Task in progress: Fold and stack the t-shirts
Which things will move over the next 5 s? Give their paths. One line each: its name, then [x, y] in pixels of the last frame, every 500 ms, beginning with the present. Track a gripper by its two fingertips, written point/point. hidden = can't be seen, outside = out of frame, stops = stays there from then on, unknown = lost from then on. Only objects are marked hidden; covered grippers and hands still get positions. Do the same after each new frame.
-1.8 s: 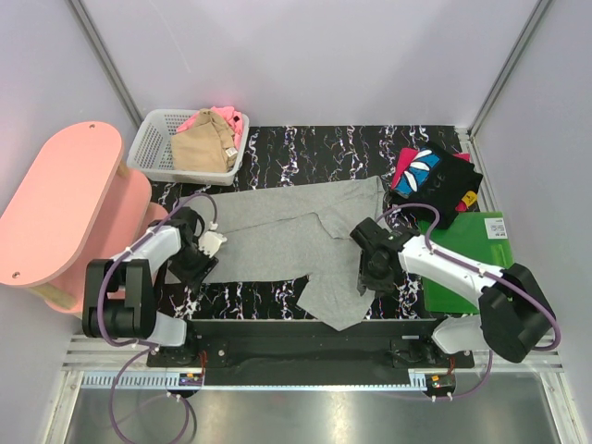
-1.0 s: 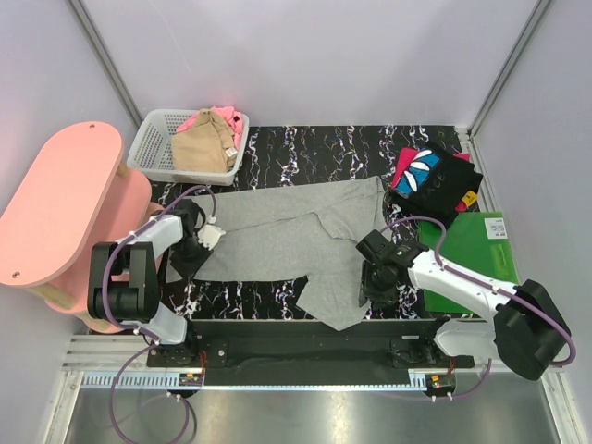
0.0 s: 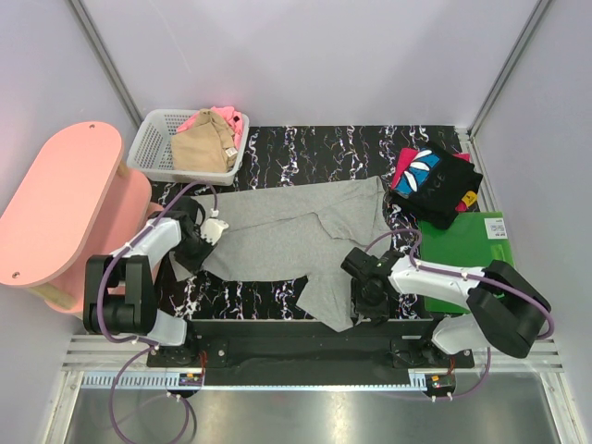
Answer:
robot's left gripper: [197, 273]/[197, 273] [198, 275]/[198, 275] [198, 278]/[198, 278] [197, 276]/[197, 276] [192, 278]/[192, 278] [187, 291]/[187, 291] [185, 270]/[185, 270] [189, 249]/[189, 249] [191, 238]/[191, 238] [186, 225]/[192, 231] [212, 231]/[215, 236]
robot's right gripper: [354, 323]/[370, 324] [351, 324]/[362, 325] [353, 322]/[353, 322] [351, 294]/[351, 294] [363, 303]/[363, 303] [377, 312]/[377, 312] [372, 280]/[372, 280] [379, 238]/[379, 238] [369, 222]/[369, 222] [368, 222]/[368, 222] [362, 208]/[363, 208]

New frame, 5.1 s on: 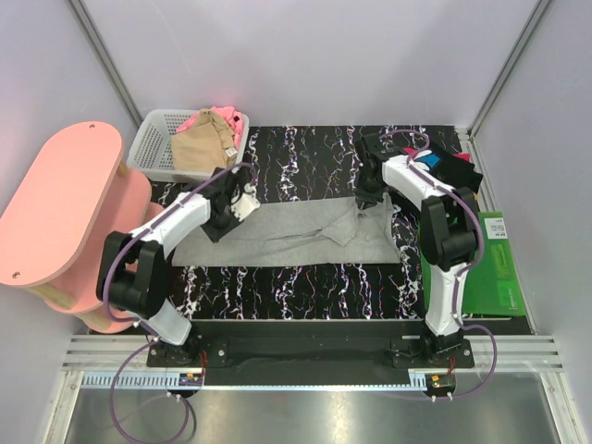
robot's left gripper: [211, 235]/[215, 240] [207, 256]/[211, 260] [201, 251]/[205, 256] [198, 249]/[202, 253] [198, 250]/[202, 254] [198, 251]/[202, 254] [198, 251]/[202, 254] [198, 251]/[202, 254] [203, 240]/[206, 243] [209, 233]/[212, 236] [201, 236]/[204, 238]
robot's right gripper: [361, 207]/[364, 207] [365, 205]/[383, 209] [334, 234]/[353, 236] [334, 243]/[347, 244] [338, 242]/[340, 243] [326, 217]/[327, 217] [312, 203]/[318, 203] [309, 193]/[323, 193] [355, 235]/[367, 236] [367, 239]/[376, 240] [363, 230]/[371, 231]

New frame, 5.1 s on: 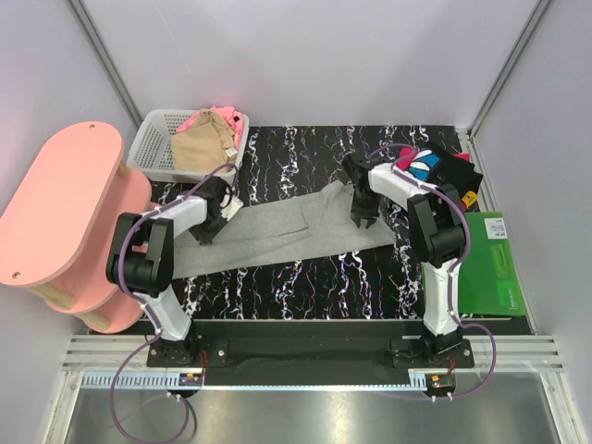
grey t-shirt: [281, 232] [274, 229] [281, 226] [292, 224] [301, 220] [301, 220] [302, 217] [308, 213] stops
robot's left gripper: [198, 240]/[202, 243] [202, 258]/[205, 261] [225, 267]/[228, 270] [247, 266]/[249, 270] [261, 242]/[264, 246] [249, 258]/[252, 261] [251, 256]/[254, 259] [260, 248]/[263, 251] [182, 170]/[213, 186] [156, 226]/[184, 229] [164, 221]/[189, 223]
robot's right gripper: [361, 226]/[368, 227] [349, 197]/[353, 198] [346, 174]/[349, 175] [358, 165]/[360, 167] [359, 143]/[365, 147] [347, 184]/[352, 186] [347, 179]/[351, 181] [346, 169]/[357, 174] [265, 173]/[297, 162] [270, 292]/[289, 268] [245, 291]/[264, 266]

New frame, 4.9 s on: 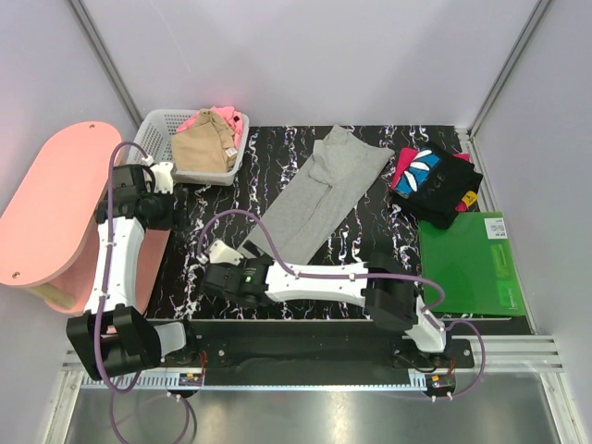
grey t-shirt: [310, 212] [310, 212] [309, 214] [305, 220] [304, 220] [304, 220] [304, 223] [304, 230] [304, 236] [307, 228] [313, 217]
robot's left gripper: [164, 221]/[189, 223] [164, 219]/[188, 221] [162, 219]/[186, 220] [164, 218]/[187, 220] [165, 218]/[188, 220] [165, 218]/[187, 220] [163, 218]/[186, 220] [162, 219]/[184, 220] [167, 217]/[188, 220] [172, 216]/[193, 219] [179, 212]/[199, 217]
robot's right gripper: [250, 288]/[270, 263] [247, 294]/[265, 270] [252, 280]/[270, 260] [242, 297]/[259, 275] [241, 299]/[258, 278] [237, 298]/[253, 280] [245, 291]/[255, 282] [255, 284]/[255, 284] [255, 309]/[255, 309] [261, 284]/[261, 284] [289, 243]/[289, 243]

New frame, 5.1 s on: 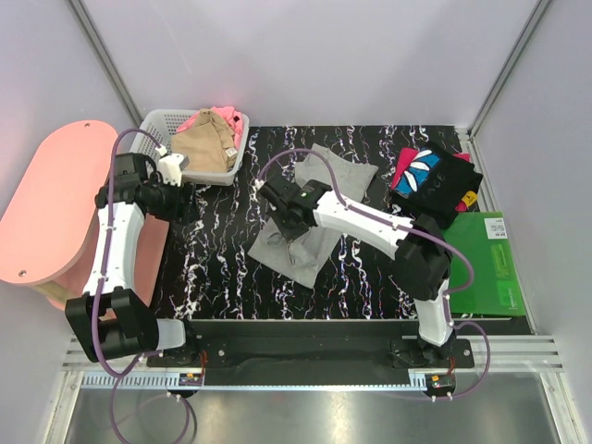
grey t-shirt: [314, 216] [316, 209] [316, 207] [316, 206] [316, 206] [316, 206] [316, 206] [316, 206] [317, 205] [321, 201] [317, 208]
robot's left gripper: [179, 212]/[200, 217] [184, 212]/[204, 218] [185, 214]/[205, 220] [189, 217]/[209, 224] [200, 219]/[218, 228] [198, 225]/[217, 233] [196, 226]/[215, 234] [190, 223]/[210, 229] stops
robot's right gripper: [292, 237]/[292, 237] [298, 218]/[298, 218] [306, 212]/[307, 211] [314, 189]/[336, 182] [318, 196]/[335, 192] [320, 220]/[332, 218] [318, 216]/[337, 214] [283, 279]/[297, 258] [294, 266]/[303, 247] [303, 251]/[311, 238] [301, 255]/[301, 255]

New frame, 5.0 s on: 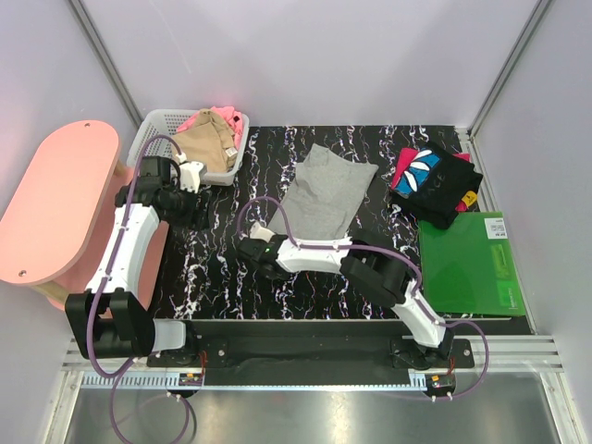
grey t-shirt: [319, 204] [292, 243] [291, 244] [285, 251] [281, 260] [280, 270] [280, 269] [284, 265] [289, 260] stops
robot's left gripper: [187, 220]/[208, 226] [186, 218]/[207, 224] [185, 217]/[206, 223] [185, 215]/[206, 221] [184, 215]/[205, 222] [184, 215]/[205, 221] [205, 219]/[224, 229] [235, 243]/[249, 255] [259, 276]/[269, 286] [261, 274]/[271, 282] [233, 201]/[246, 211]
robot's right gripper: [302, 253]/[302, 253] [266, 276]/[266, 276] [283, 243]/[283, 243] [278, 261]/[278, 261] [253, 311]/[253, 311] [276, 282]/[276, 282] [284, 258]/[284, 258] [292, 248]/[292, 248] [302, 245]/[304, 244] [327, 232]/[341, 230] [304, 216]/[318, 218]

